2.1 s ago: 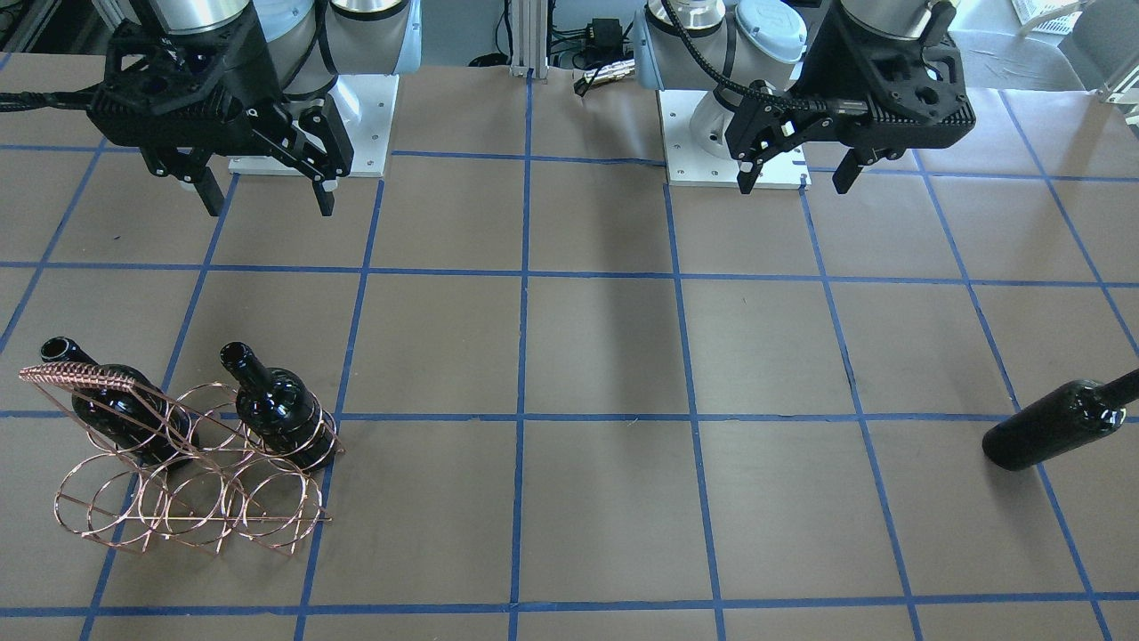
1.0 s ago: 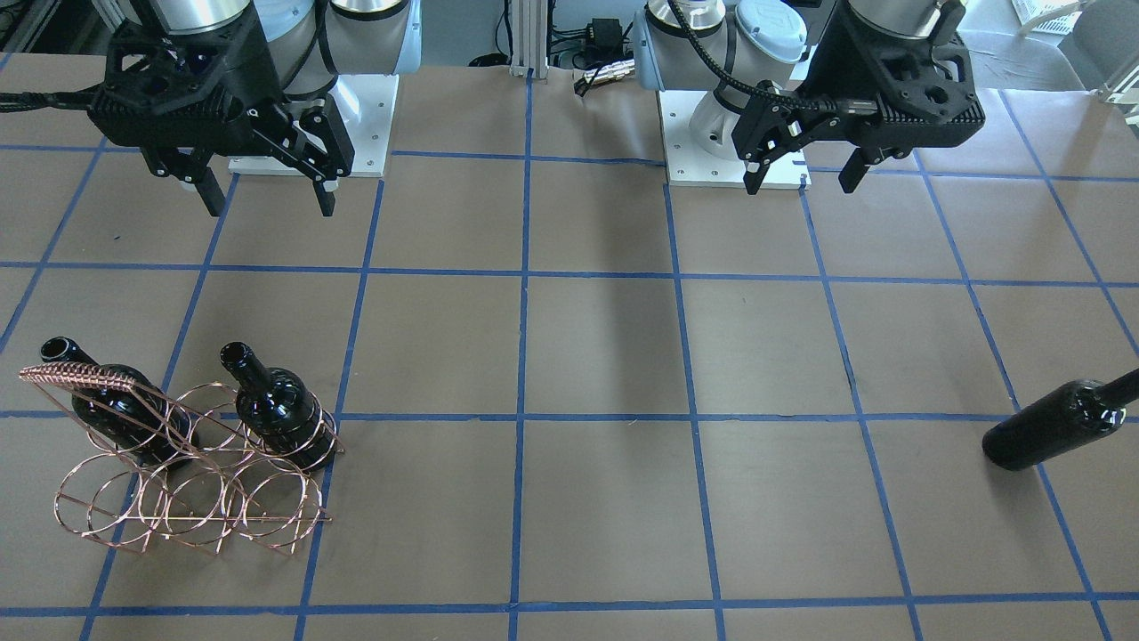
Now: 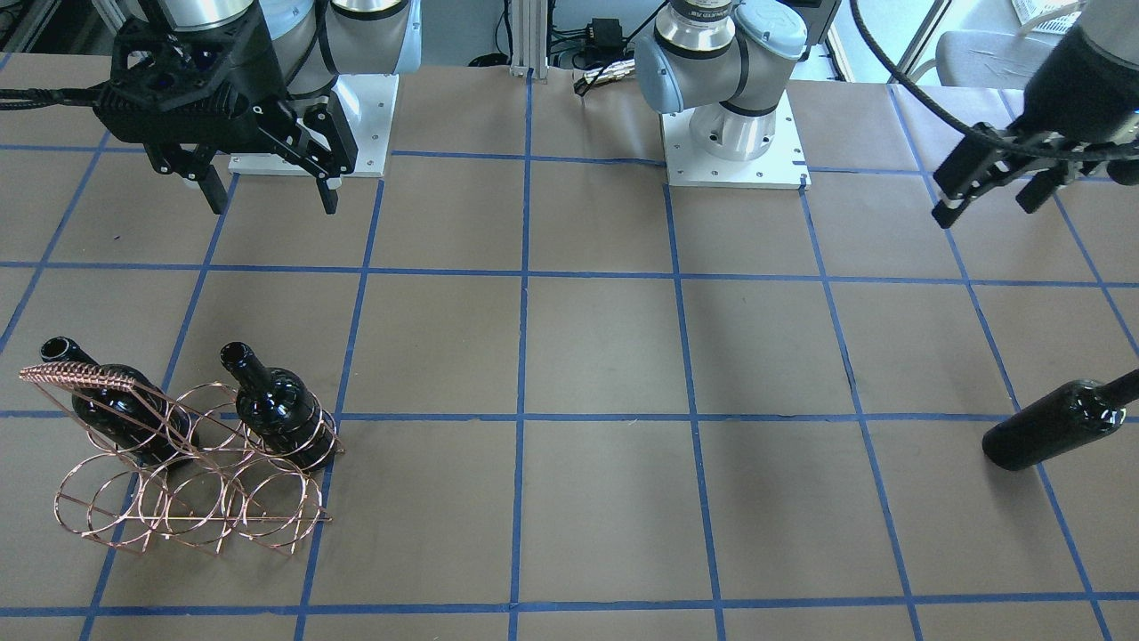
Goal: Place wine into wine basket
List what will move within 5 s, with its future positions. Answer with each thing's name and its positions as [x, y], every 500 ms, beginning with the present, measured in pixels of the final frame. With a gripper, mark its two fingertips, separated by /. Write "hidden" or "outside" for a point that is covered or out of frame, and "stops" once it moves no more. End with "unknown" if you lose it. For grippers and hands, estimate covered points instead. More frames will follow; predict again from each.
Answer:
dark wine bottle: [1062, 420] [1062, 420] [1062, 420] [1062, 420] [1062, 420] [1062, 420] [1062, 420] [1047, 417] [1020, 412] [987, 405] [888, 368]
robot's left gripper: [1015, 207]/[937, 221] outside/[1068, 268] outside/[1114, 319] outside/[1115, 373] outside/[1103, 399] outside/[1102, 398] outside/[1102, 395] [1135, 395]/[1112, 397] [1132, 386]/[1107, 388] [1058, 368]/[1032, 372] [910, 336]/[884, 341]

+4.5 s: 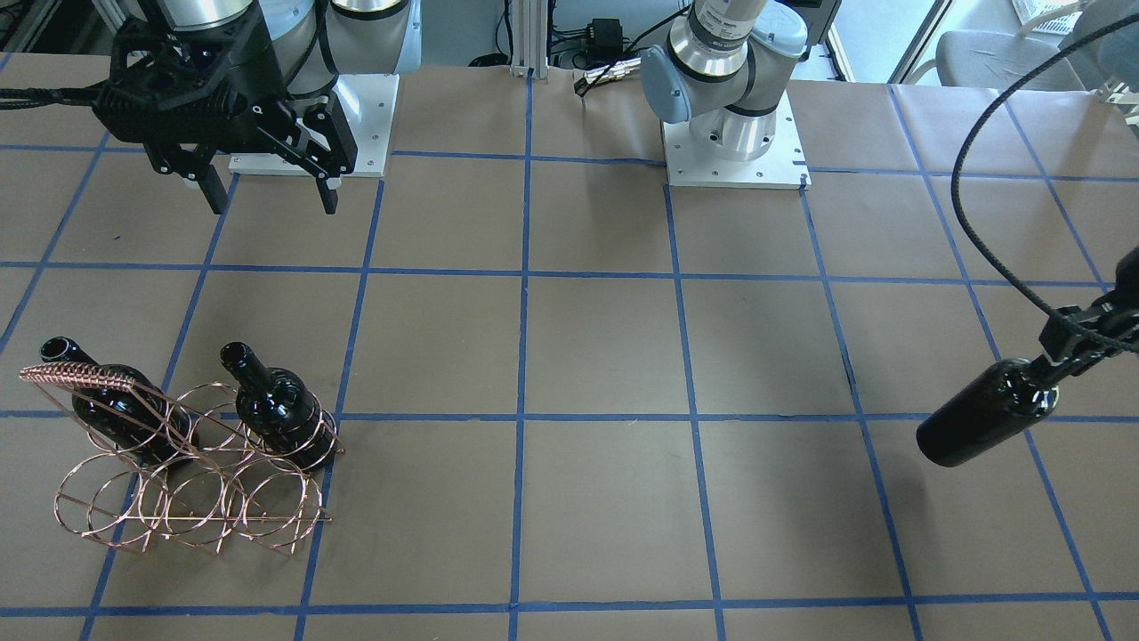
dark wine bottle: [995, 408] [896, 371] [796, 333] [697, 296] [679, 279] [672, 272] [671, 270] stops
robot's left gripper: [1066, 370]/[1041, 373] [925, 340]/[899, 344] [779, 289]/[754, 292] [722, 251]/[698, 253] [702, 241]/[678, 244] [703, 243]/[679, 246] [700, 244]/[677, 247] [701, 245]/[678, 248] [700, 247]/[677, 250] [699, 249]/[675, 252] [718, 247]/[666, 252]

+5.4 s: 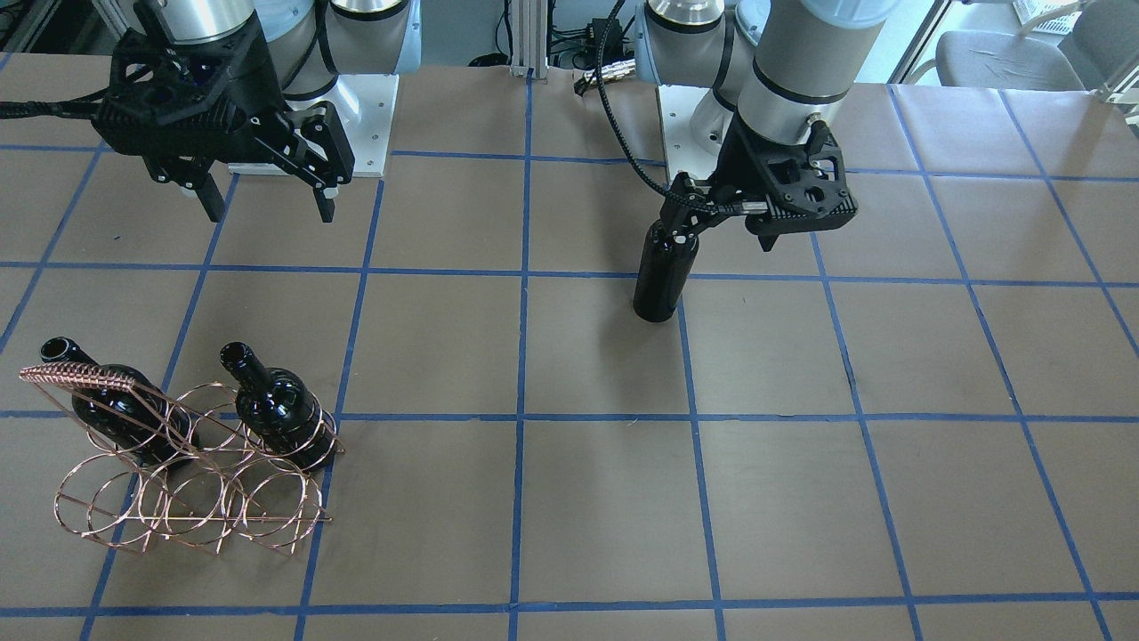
dark wine bottle: [667, 264] [667, 264] [667, 264] [667, 264] [667, 264] [667, 264] [667, 264] [663, 265] [658, 267] [596, 257] [430, 225]
robot's left gripper: [760, 246]/[684, 253] [897, 246]/[816, 256] [1006, 239]/[927, 251] [1030, 225]/[951, 239] [1018, 219]/[940, 232] [1016, 219]/[938, 233] [1014, 221]/[937, 234] [1012, 223]/[934, 236] [1011, 224]/[933, 237] [1007, 225]/[930, 237] [950, 227]/[870, 239]
robot's right gripper: [327, 216]/[225, 214] [340, 231]/[243, 225] [451, 226]/[362, 216] [608, 198]/[525, 179] [717, 206]/[640, 185] [734, 210]/[665, 192] [708, 221]/[650, 203] [704, 225]/[654, 210] [690, 228]/[668, 222] [639, 208]/[613, 201] [414, 168]/[382, 165]

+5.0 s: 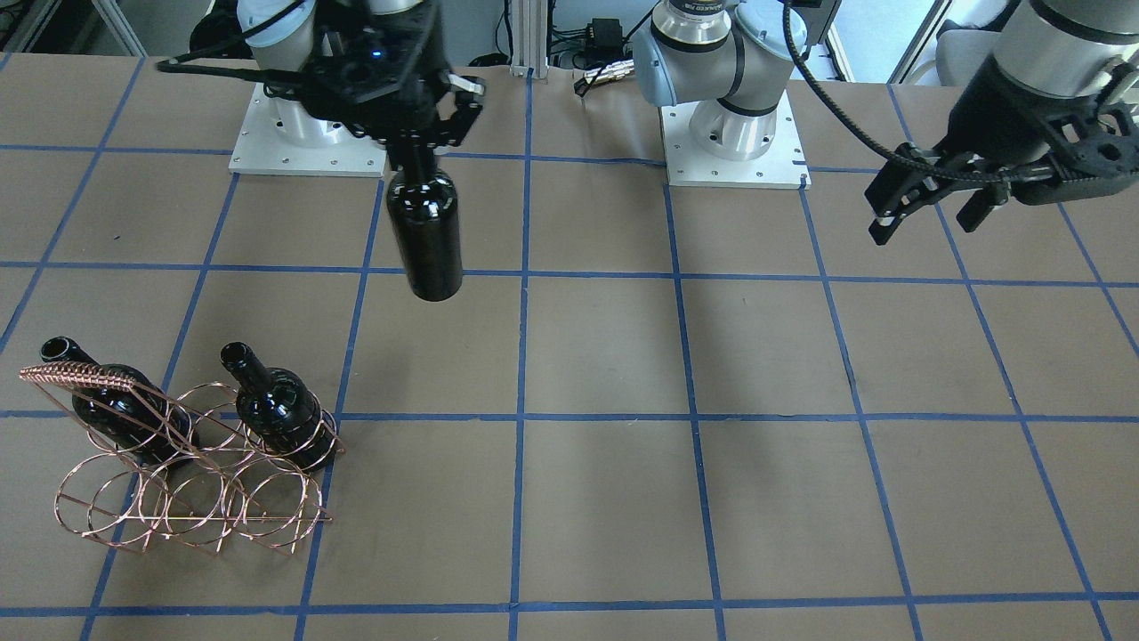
dark wine bottle: [424, 224] [315, 273] [207, 321] [156, 353] [165, 370] [174, 386] [181, 400] [187, 413] stops
robot's left gripper: [946, 226]/[866, 238] [854, 217]/[770, 226] [840, 211]/[754, 217] [838, 208]/[752, 213] [834, 209]/[749, 215] [837, 210]/[751, 216] [838, 208]/[753, 214] [837, 209]/[752, 214] [839, 207]/[753, 213] [838, 206]/[752, 212] [842, 194]/[755, 200]
robot's right gripper: [405, 168]/[372, 166] [180, 185]/[144, 190] [109, 255]/[70, 259] [112, 301]/[73, 305] [128, 311]/[91, 316] [131, 333]/[96, 337] [147, 365]/[113, 370] [162, 390]/[130, 394] [159, 369]/[71, 380] [186, 234]/[76, 240] [262, 197]/[158, 196]

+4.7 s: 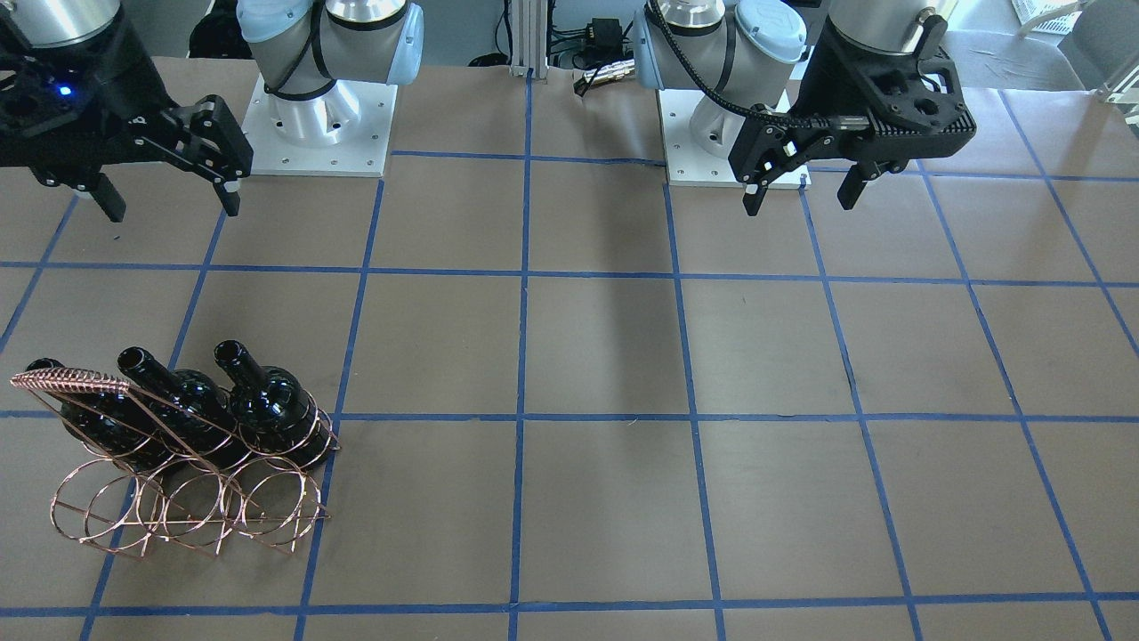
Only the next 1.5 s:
robot's right gripper: [234, 208]/[126, 212] [268, 195]/[167, 189] [284, 194]/[185, 187] [317, 188]/[217, 185]

